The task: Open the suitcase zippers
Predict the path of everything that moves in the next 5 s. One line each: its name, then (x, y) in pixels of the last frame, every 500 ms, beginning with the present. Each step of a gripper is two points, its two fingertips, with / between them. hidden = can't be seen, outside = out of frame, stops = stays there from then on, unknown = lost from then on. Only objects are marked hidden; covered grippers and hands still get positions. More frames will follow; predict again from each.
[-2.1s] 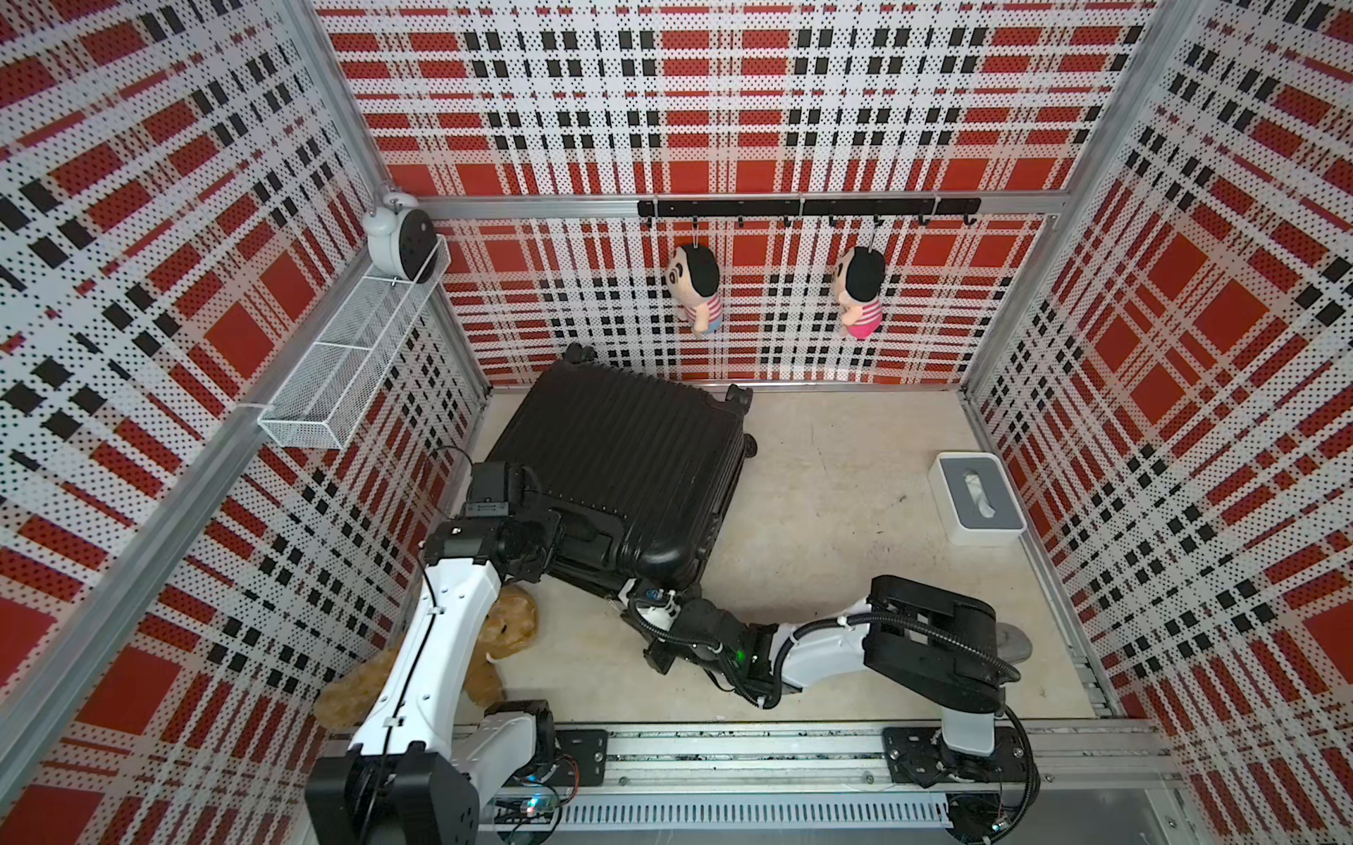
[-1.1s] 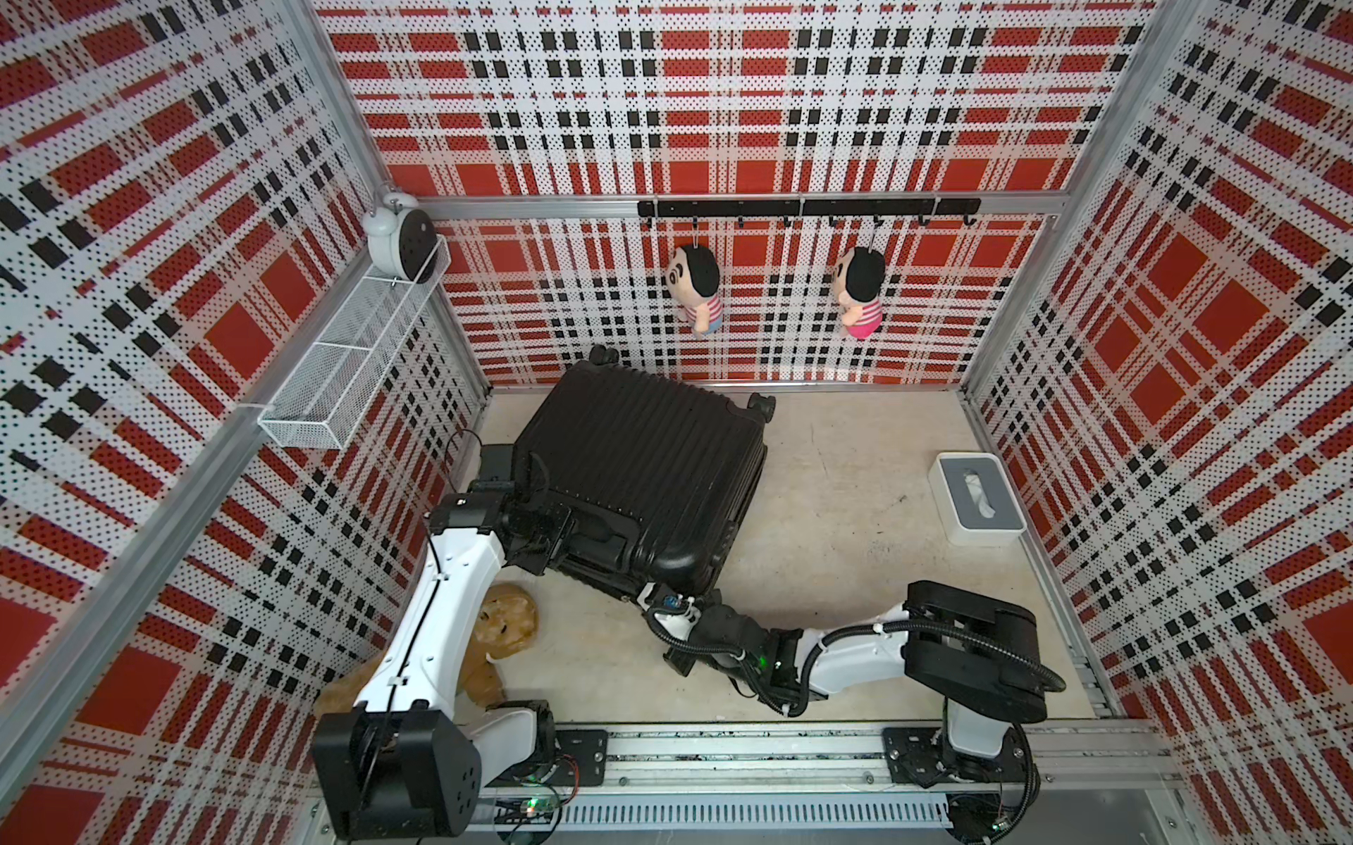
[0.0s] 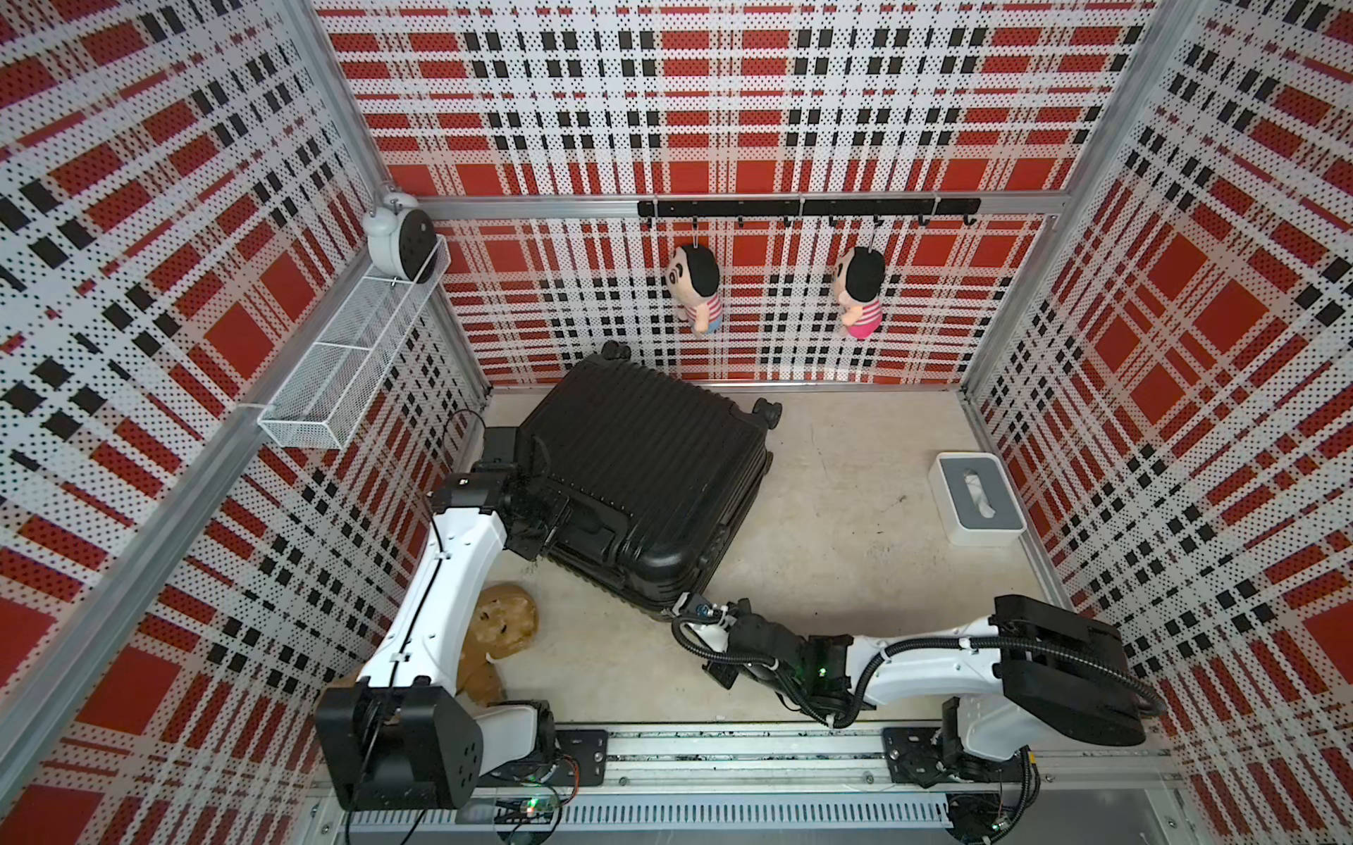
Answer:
robot's left gripper: (554, 535)/(564, 518) (553, 534)/(563, 518) (549, 533)/(560, 517) (545, 532)/(556, 517) (542, 532)/(553, 517) (538, 505)/(549, 489) (569, 396)/(575, 381) (584, 330)/(585, 329) (524, 482)/(537, 443) (549, 481)/(568, 449) (564, 494)/(577, 476)
robot's right gripper: (689, 626)/(690, 624) (732, 589)/(733, 588) (765, 536)/(767, 535) (782, 499)/(783, 498) (788, 494)/(814, 491) (759, 471)/(788, 450) (711, 571)/(745, 512) (679, 493)/(728, 465) (701, 453)/(753, 421) (718, 488)/(760, 457) (777, 458)/(820, 441)

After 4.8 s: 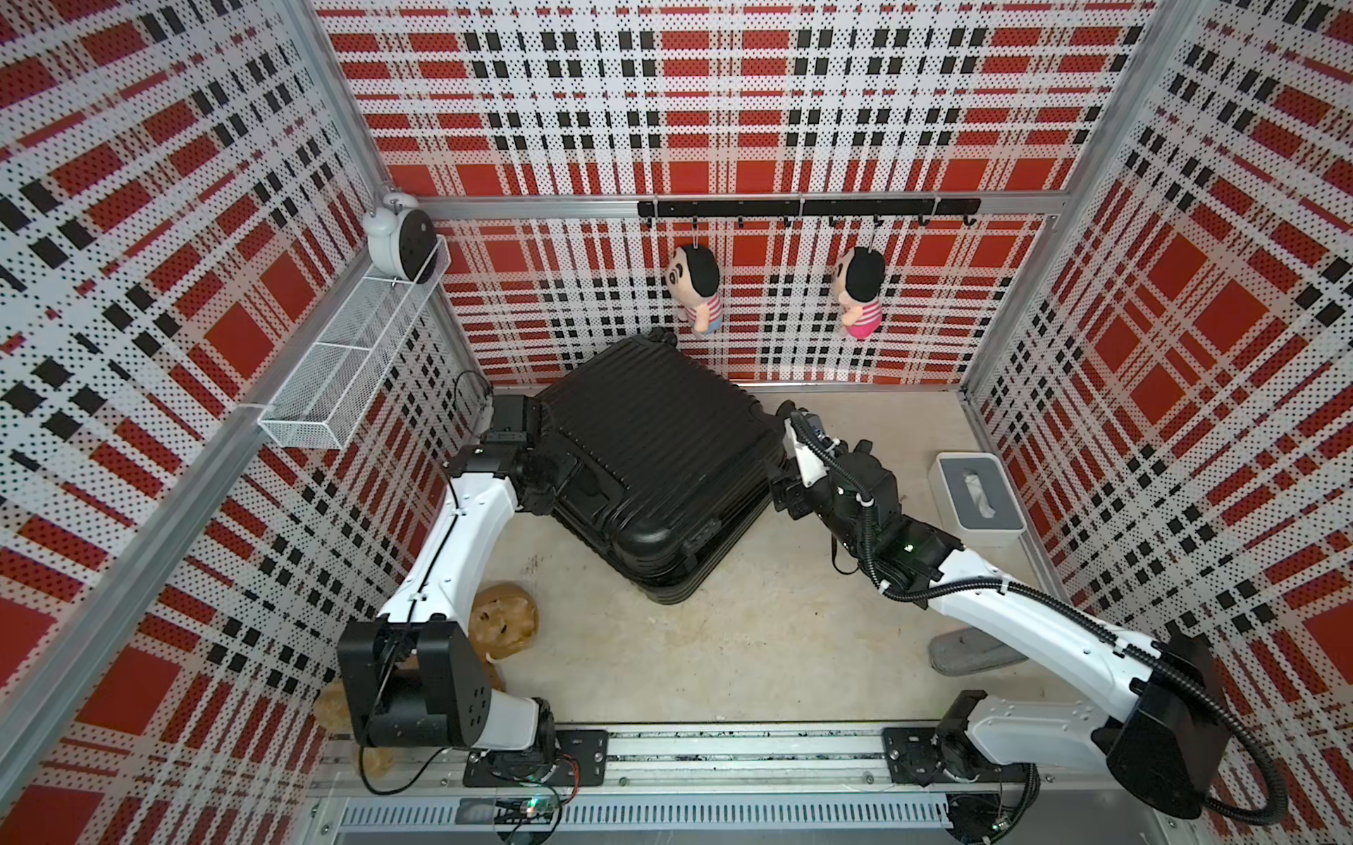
black hard-shell suitcase: (649, 463) (649, 463) (626, 482) (630, 473) (641, 459) (651, 443) (655, 433) (654, 433) (642, 457) (644, 487) (660, 489)
brown teddy bear: (442, 663) (442, 663) (442, 663) (442, 663) (442, 663) (442, 663) (442, 663) (442, 663) (442, 663) (416, 683) (404, 691)
robot's left gripper: (559, 492)/(577, 467) (560, 491)/(571, 479) (515, 477)/(529, 464) (526, 451)/(540, 434) (543, 367)/(544, 366) (536, 361)/(536, 360) (514, 463)/(515, 462) (558, 519)/(559, 518) (537, 526)/(538, 525) (497, 525)/(502, 514) (499, 555)/(503, 545)
robot's right gripper: (762, 463)/(805, 443) (817, 441)/(863, 435) (785, 439)/(829, 420) (723, 541)/(763, 492) (661, 530)/(699, 496) (666, 492)/(703, 469) (673, 454)/(708, 437) (718, 387)/(722, 386) (699, 389)/(704, 388) (755, 373)/(761, 373) (815, 347)/(820, 348)

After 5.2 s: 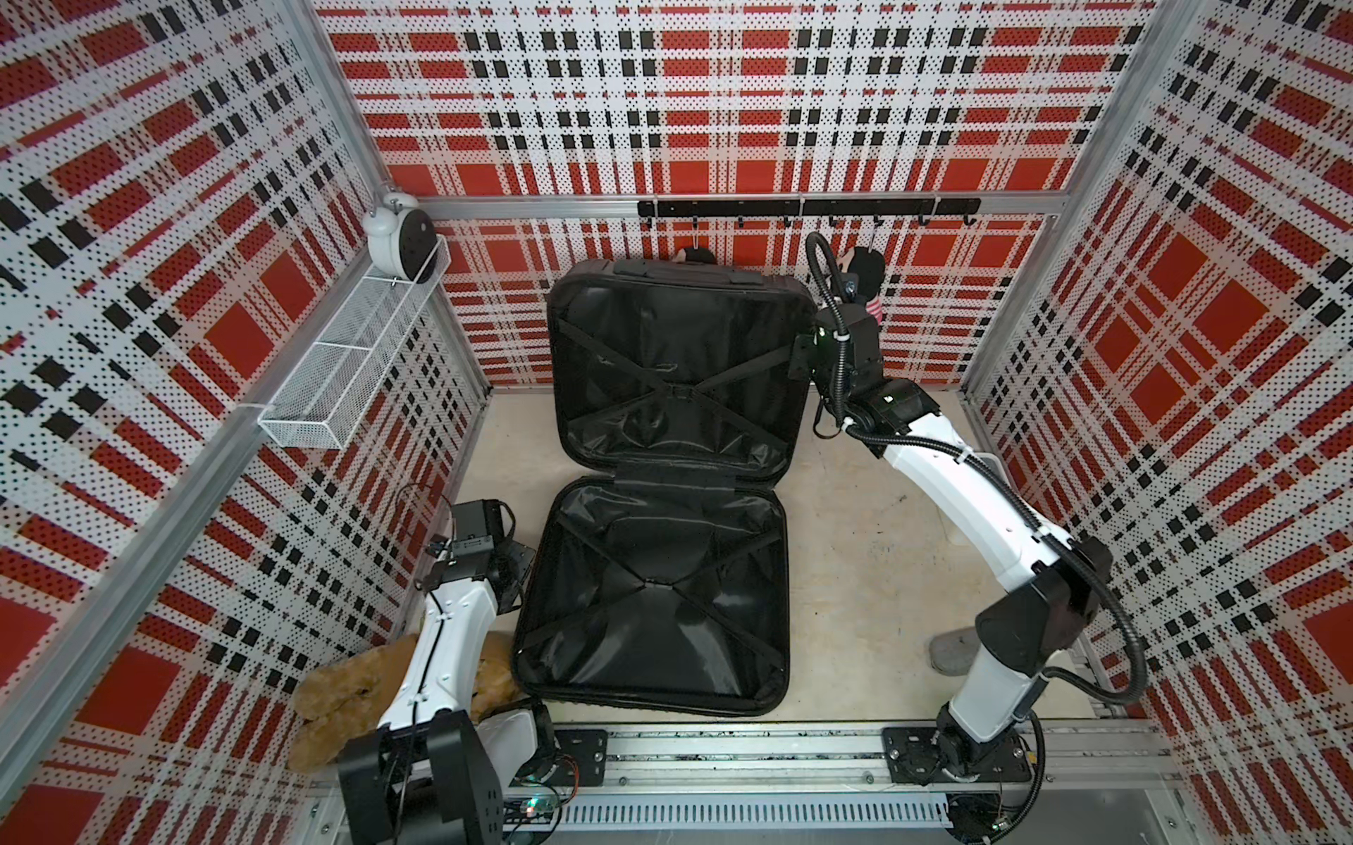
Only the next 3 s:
black hard-shell suitcase: (666, 486) (701, 473) stops
robot's left gripper: (513, 573)/(516, 569) (571, 554)/(572, 553) (556, 521)/(561, 514) (485, 506)/(519, 462) (502, 515)/(550, 492) (521, 491)/(573, 481) (520, 491)/(572, 481)
robot's right gripper: (813, 331)/(818, 331) (817, 291)/(822, 292) (797, 319)/(849, 318) (887, 410)/(945, 416) (899, 488)/(951, 498) (882, 488)/(933, 489) (876, 489)/(927, 488)

